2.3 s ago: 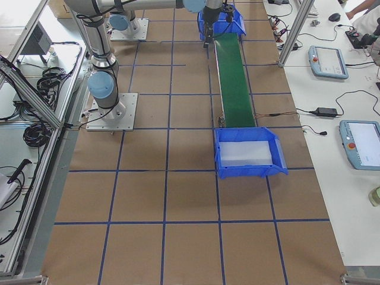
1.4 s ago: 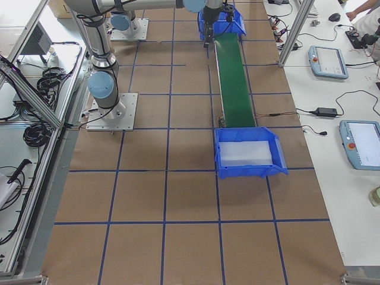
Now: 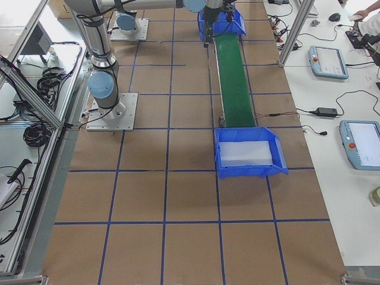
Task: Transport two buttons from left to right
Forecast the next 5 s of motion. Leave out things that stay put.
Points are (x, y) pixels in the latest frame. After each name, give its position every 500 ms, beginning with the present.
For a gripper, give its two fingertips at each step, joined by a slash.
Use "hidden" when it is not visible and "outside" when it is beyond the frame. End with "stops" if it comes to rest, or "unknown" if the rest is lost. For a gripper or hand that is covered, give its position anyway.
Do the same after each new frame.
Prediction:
robot's left gripper: (224, 14)/(216, 17) (222, 19)/(214, 22) (221, 23)/(214, 25) (220, 24)/(215, 25) (220, 23)/(215, 25) (220, 23)/(214, 25) (219, 24)/(213, 26) (218, 24)/(212, 26) (221, 20)/(218, 21) (232, 7)/(231, 9) (240, 13)/(240, 16)

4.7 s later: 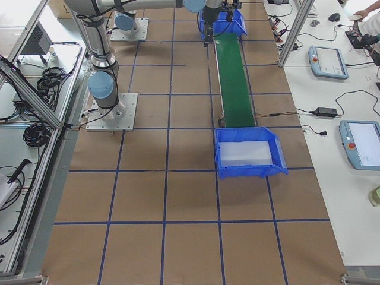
yellow push button: hidden hidden (229, 39) (228, 39) (227, 41) (227, 43) (227, 44) (228, 46) (228, 47) stops
robot's left gripper: (236, 6)/(235, 8) (241, 19)/(241, 22) (234, 33)/(235, 37) (228, 39)/(228, 42) (227, 36)/(228, 41) (232, 18)/(233, 26) (236, 2)/(232, 8) (234, 9)/(224, 12) (232, 19)/(221, 20) (232, 22)/(222, 23) (231, 25)/(222, 26)

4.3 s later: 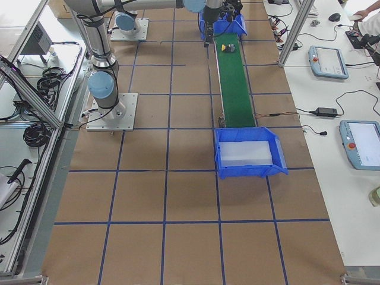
yellow push button: (228, 48) (228, 50) (228, 51) (229, 53) (229, 54) (229, 55) (229, 57) (230, 58) (230, 60) stops
robot's left gripper: (233, 20)/(222, 21) (232, 24)/(222, 25) (230, 24)/(225, 25) (232, 13)/(229, 15) (233, 10)/(233, 13) (234, 19)/(235, 22) (228, 32)/(229, 36) (227, 35)/(227, 40) (227, 29)/(228, 38) (222, 10)/(224, 18) outside/(215, 5)

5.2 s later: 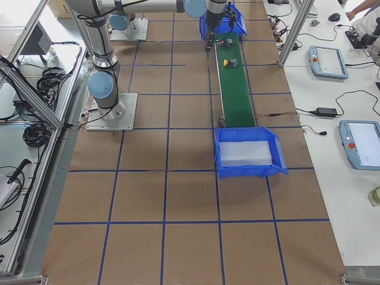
yellow push button: (230, 63) (231, 64) (231, 66) (231, 68) (231, 69) (232, 71) (232, 72) (232, 74) (233, 75) stops
red push button: (226, 42) (226, 44) (226, 45) (226, 46) (227, 48) (227, 49) (227, 50) (227, 52) (227, 53) hidden hidden
robot's left gripper: outside/(207, 2) outside outside outside outside outside outside outside outside stops
robot's right gripper: (208, 39)/(207, 51) (208, 39)/(207, 51) (208, 39)/(207, 51) (209, 40)/(209, 52) (217, 46)/(217, 58) (229, 55)/(229, 67) (236, 59)/(237, 71) (235, 63)/(236, 75) (234, 65)/(235, 77) (233, 68)/(234, 80) (232, 71)/(233, 82)

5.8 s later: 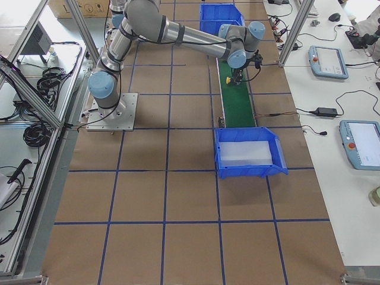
yellow push button: (233, 80) (237, 78) (240, 78) (244, 84) (245, 104) (246, 125) (247, 138) (247, 144) (248, 147) (244, 146) (243, 145)
red push button: hidden hidden (229, 61) (229, 62) (229, 64) (230, 65) (230, 67) (230, 68) (230, 69) (230, 71) (231, 73)
robot's right gripper: (233, 76)/(234, 83) (235, 77)/(236, 81) (241, 71)/(242, 76) (245, 80)/(246, 85) (243, 106)/(244, 111) (247, 126)/(249, 132) (247, 136)/(248, 142) (247, 141)/(249, 147) (248, 143)/(250, 149) (249, 137)/(253, 152) (247, 113)/(252, 129)

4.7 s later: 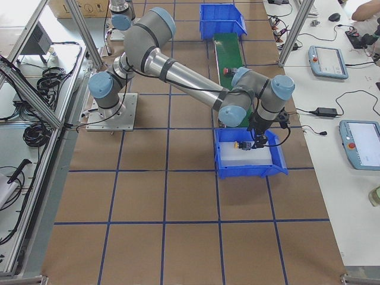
red push button: (230, 72) (231, 73) (231, 75) (231, 76) (232, 78) (232, 80) (236, 87) (241, 97) (246, 106) (245, 125) (244, 144)
robot's right gripper: (249, 132)/(254, 148) (245, 99)/(251, 113) (239, 80)/(244, 92) (240, 68)/(244, 79) (238, 72)/(241, 82) (236, 75)/(238, 85) (237, 79)/(238, 84) (245, 77)/(247, 82) (252, 102)/(255, 108) (250, 131)/(254, 138) (249, 145)/(252, 153)

